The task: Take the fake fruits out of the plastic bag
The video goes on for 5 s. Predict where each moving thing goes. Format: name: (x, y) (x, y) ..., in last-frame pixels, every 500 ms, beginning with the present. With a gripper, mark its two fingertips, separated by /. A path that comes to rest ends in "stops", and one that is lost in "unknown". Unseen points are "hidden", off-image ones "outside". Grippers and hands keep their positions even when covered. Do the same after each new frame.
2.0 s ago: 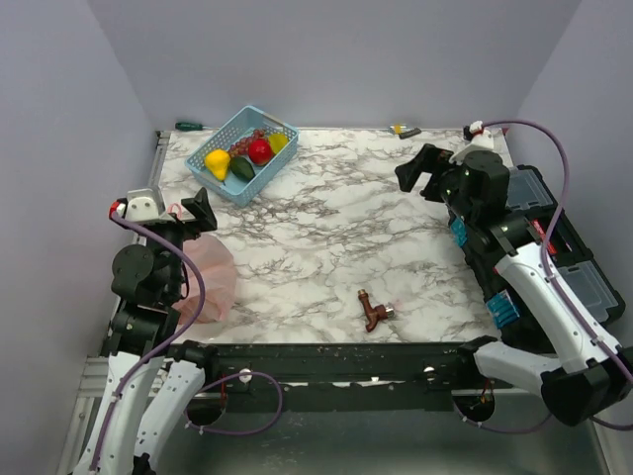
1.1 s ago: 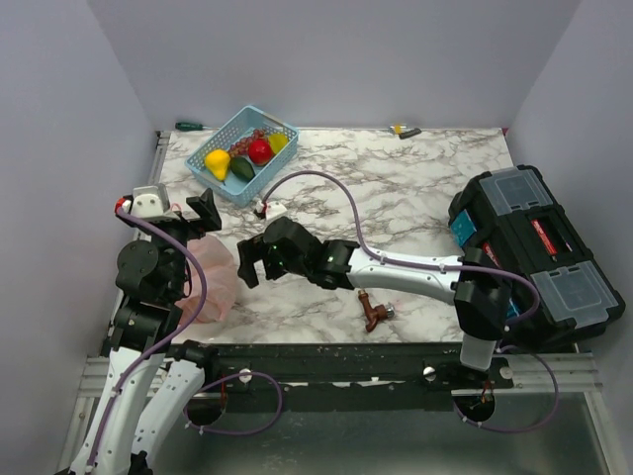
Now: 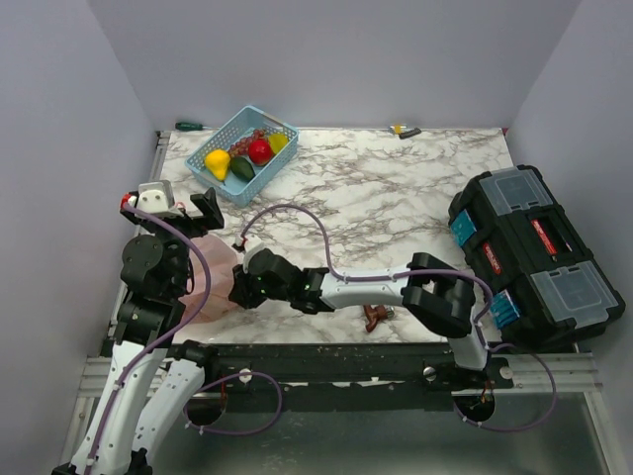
pink plastic bag: (204, 278) (229, 283) (265, 277) (303, 264) (319, 259) (324, 258) (324, 257) (325, 257) (325, 255) stops
robot's left gripper: (168, 192)/(212, 187) (178, 190)/(222, 188) (209, 190)/(249, 194) (236, 191)/(272, 200) (270, 206)/(302, 220) (286, 216)/(316, 235) (304, 233)/(327, 253) (298, 230)/(322, 250) (308, 241)/(325, 258) (310, 246)/(327, 263) (308, 247)/(319, 257)
robot's right gripper: (230, 298)/(233, 296) (273, 285)/(273, 285) (312, 267)/(313, 267) (352, 240)/(353, 240) (373, 234)/(377, 234) (379, 216)/(391, 217) (367, 241)/(394, 245) (337, 263)/(358, 264) (348, 256)/(348, 256) (344, 251)/(344, 251) (339, 250)/(340, 250)

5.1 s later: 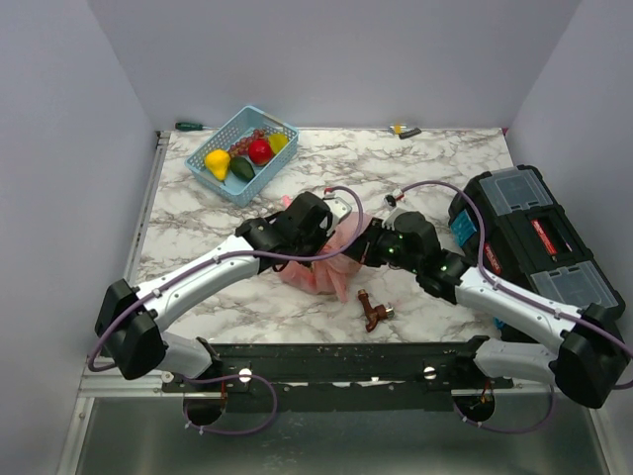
robot's left gripper: (309, 247)/(314, 252) (304, 240)/(304, 240) (288, 229)/(289, 229) (290, 230)/(290, 230) (293, 232)/(293, 233) (294, 234)/(295, 234) (291, 230)/(291, 230) (287, 225)/(287, 226) (294, 226)/(313, 242) (304, 229)/(329, 258) (314, 239)/(317, 242)
robot's right gripper: (341, 250)/(342, 250) (361, 248)/(361, 248) (367, 240)/(371, 240) (334, 248)/(345, 243) (321, 245)/(336, 237) (319, 245)/(335, 239) (343, 246)/(343, 246) (384, 235)/(384, 235) (369, 242)/(370, 242) (357, 249)/(357, 249) (355, 252)/(355, 252)

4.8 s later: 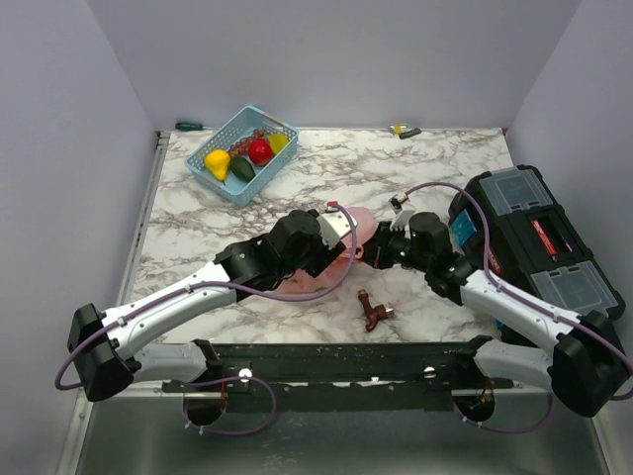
pink plastic bag: (322, 251) (321, 242) (289, 230) (298, 241) (301, 245) (301, 249) (295, 255) (287, 262) (285, 266) (281, 268) (274, 273)
robot's left gripper: (316, 236)/(329, 252) (289, 220)/(289, 220) (271, 176)/(271, 176) (261, 185)/(261, 185) (264, 193)/(264, 193) (270, 195)/(270, 195) (272, 201)/(273, 201) (216, 246)/(250, 251) (259, 288)/(284, 296) (259, 302)/(282, 290) (250, 293)/(269, 281)
robot's right gripper: (352, 253)/(353, 253) (361, 246)/(361, 246) (352, 202)/(352, 202) (365, 201)/(365, 201) (356, 215)/(375, 212) (306, 204)/(316, 198) (302, 275)/(309, 271) (301, 275)/(309, 270) (289, 273)/(306, 262) (281, 284)/(300, 266) (278, 297)/(293, 281)

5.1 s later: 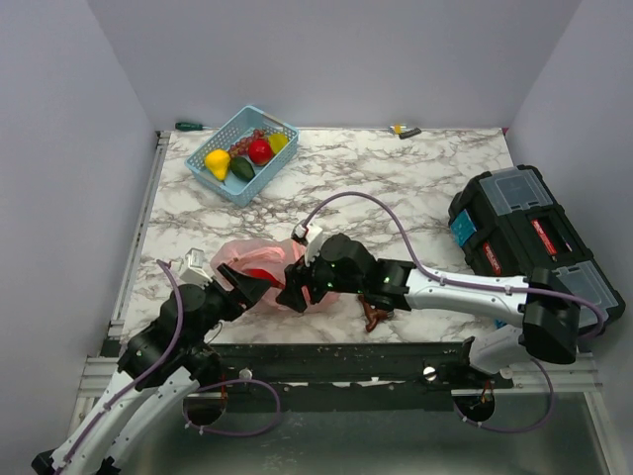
pink plastic bag: (273, 274) (274, 272) (278, 272) (282, 262) (288, 236) (286, 230) (285, 232) (287, 233) (284, 233) (281, 234) (279, 233)
elongated red fake fruit: (262, 277) hidden hidden (266, 265) (269, 241) (268, 236) (264, 243) (270, 251) hidden hidden hidden
robot's left gripper: (252, 292)/(270, 281) (260, 287)/(262, 286) (267, 289)/(267, 289) (267, 294)/(267, 294) (271, 300)/(271, 300) (257, 279)/(280, 287) (267, 232)/(296, 250) (262, 233)/(292, 253) (270, 244)/(296, 267) stops
robot's right gripper: (277, 298)/(293, 281) (270, 272)/(293, 253) (264, 277)/(286, 255) (297, 218)/(297, 218) (291, 145)/(292, 145) (281, 202)/(306, 188) (291, 239)/(314, 228) (301, 235)/(316, 228) (301, 233)/(318, 226) (303, 235)/(319, 229) (300, 238)/(315, 231)

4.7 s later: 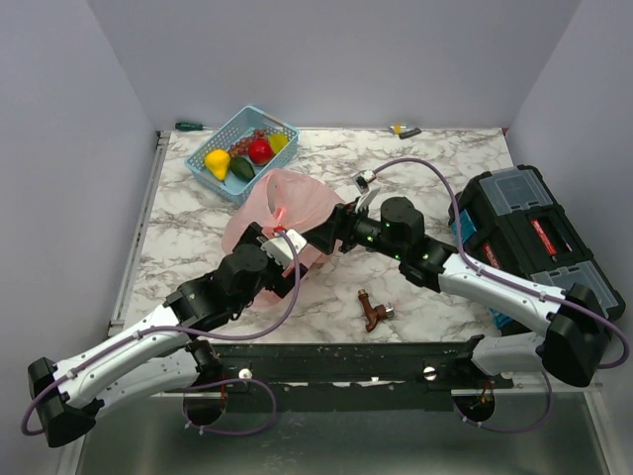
pink plastic bag: (280, 234) (278, 233) (284, 239) (289, 244) (287, 242) (290, 244) (295, 246) (303, 253) (300, 253) (301, 257) (304, 259)
green fake fruit: hidden hidden (274, 221) hidden hidden hidden (305, 237) (305, 240) (305, 240) hidden hidden
robot's left gripper: (264, 239)/(294, 266) (266, 245)/(278, 256) (264, 245)/(275, 253) (258, 240)/(263, 243) (262, 242)/(266, 244) (263, 243)/(267, 245) (263, 245)/(267, 248) (264, 248)/(268, 251) stops
robot's right gripper: (302, 236)/(317, 229) (294, 245)/(308, 239) (328, 251)/(343, 250) (317, 247)/(342, 240) (281, 255)/(302, 241) (309, 250)/(309, 250) (367, 237)/(368, 237) (382, 265)/(389, 264) (316, 265)/(330, 249) (304, 283)/(318, 276) (306, 298)/(324, 289)

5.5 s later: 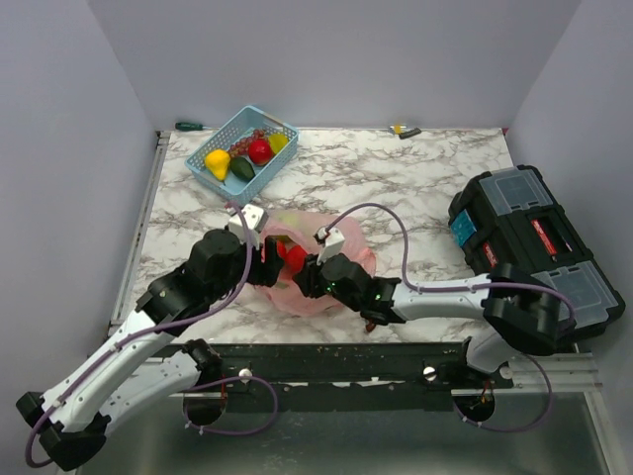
pink plastic bag: (309, 261) (298, 261) (293, 260) (292, 260) (292, 260) (293, 253) (296, 249) stops
elongated red fake fruit: (278, 250) (272, 253) (267, 254) (267, 258) (270, 258) hidden hidden hidden hidden hidden hidden
robot's left gripper: (263, 251)/(284, 260) (234, 286)/(254, 280) (216, 285)/(235, 274) (217, 273)/(245, 268) (288, 281)/(309, 288) (283, 284)/(315, 288) (287, 256)/(308, 256) (291, 245)/(309, 246) (292, 243)/(315, 246) (294, 247)/(314, 250) (291, 258)/(310, 263)
robot's right gripper: (293, 276)/(301, 273) (302, 288)/(309, 285) (312, 291)/(319, 289) (299, 284)/(311, 279) (310, 279)/(317, 277) (317, 259)/(326, 257) (319, 261)/(326, 260) (325, 279)/(329, 278) stops

